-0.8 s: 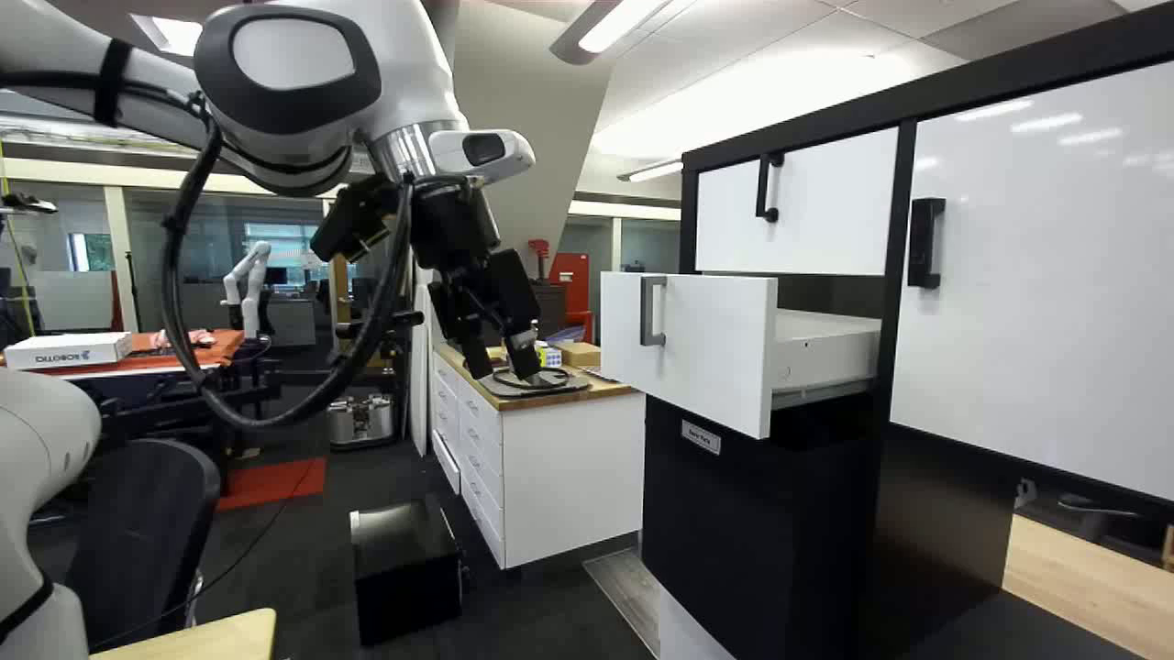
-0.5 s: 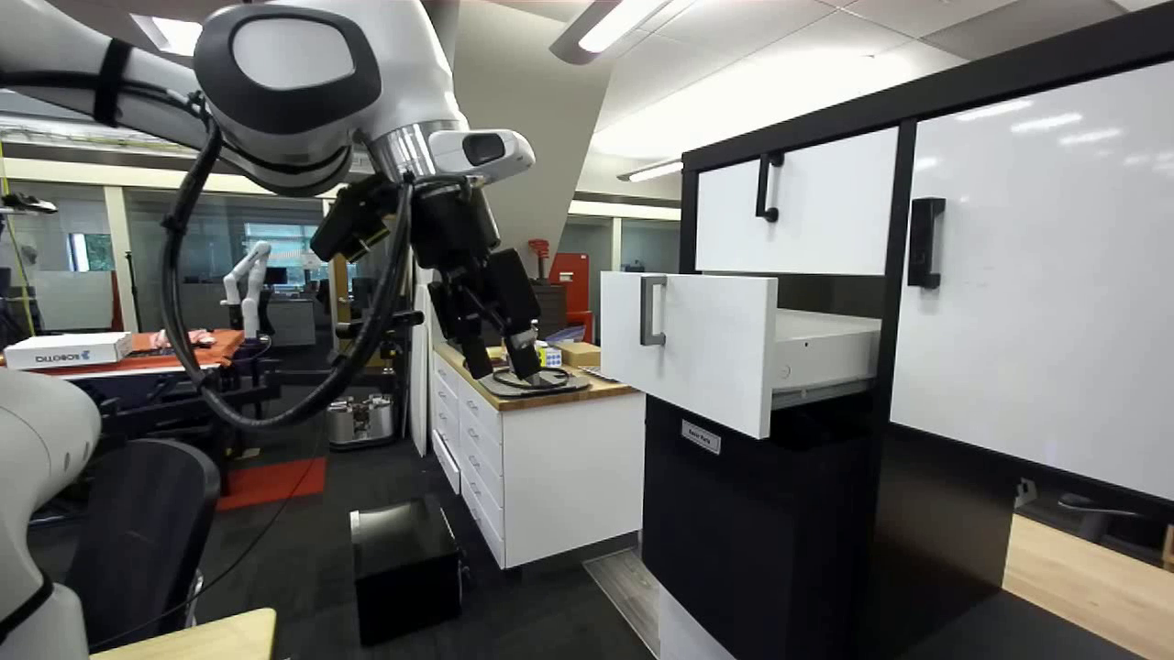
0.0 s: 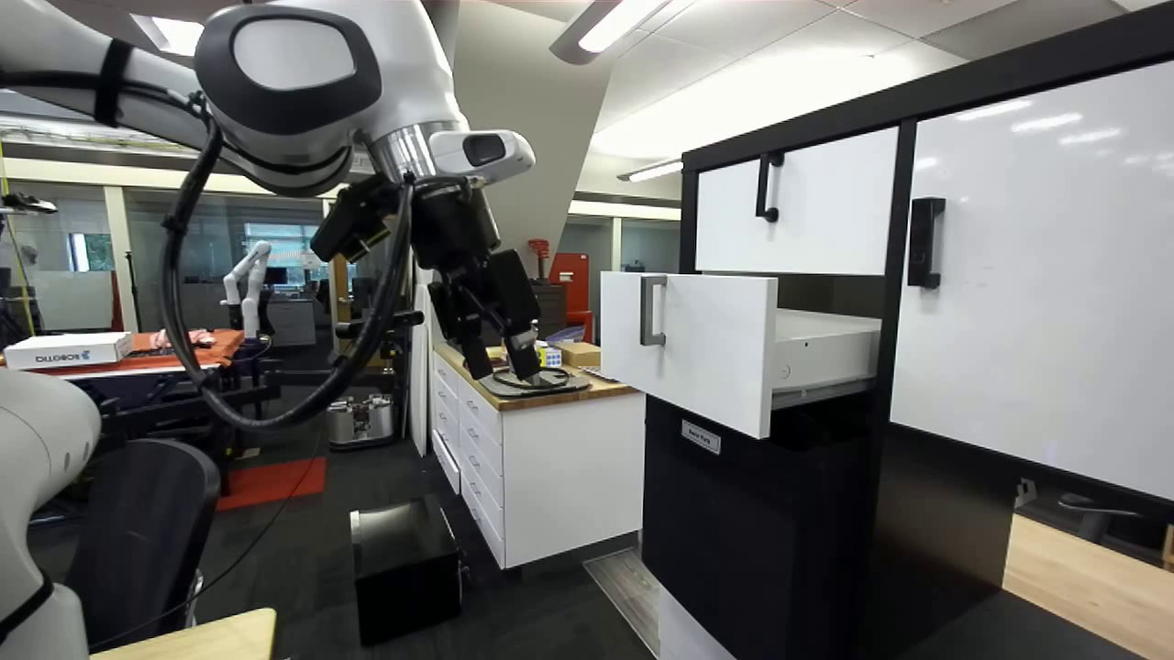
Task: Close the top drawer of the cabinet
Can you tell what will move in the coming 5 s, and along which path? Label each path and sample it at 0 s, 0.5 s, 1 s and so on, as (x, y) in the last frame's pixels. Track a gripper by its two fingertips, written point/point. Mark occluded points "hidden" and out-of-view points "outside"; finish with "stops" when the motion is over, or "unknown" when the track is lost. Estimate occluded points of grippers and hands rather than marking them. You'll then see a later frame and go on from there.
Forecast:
white drawer with grey handle: (730, 346) (730, 346) (730, 346) (730, 346) (730, 346) (730, 346) (730, 346) (732, 346) (743, 345) (762, 342) (777, 340)
black two-finger gripper: (481, 374)/(528, 374) (493, 372)/(537, 376) (530, 349)/(570, 351) (570, 324)/(605, 324) (594, 308)/(629, 315) (613, 310)/(642, 313) (633, 311)/(650, 309) (643, 310)/(652, 306) (660, 309)/(670, 305) (697, 307)/(706, 304) (725, 307)/(738, 304)

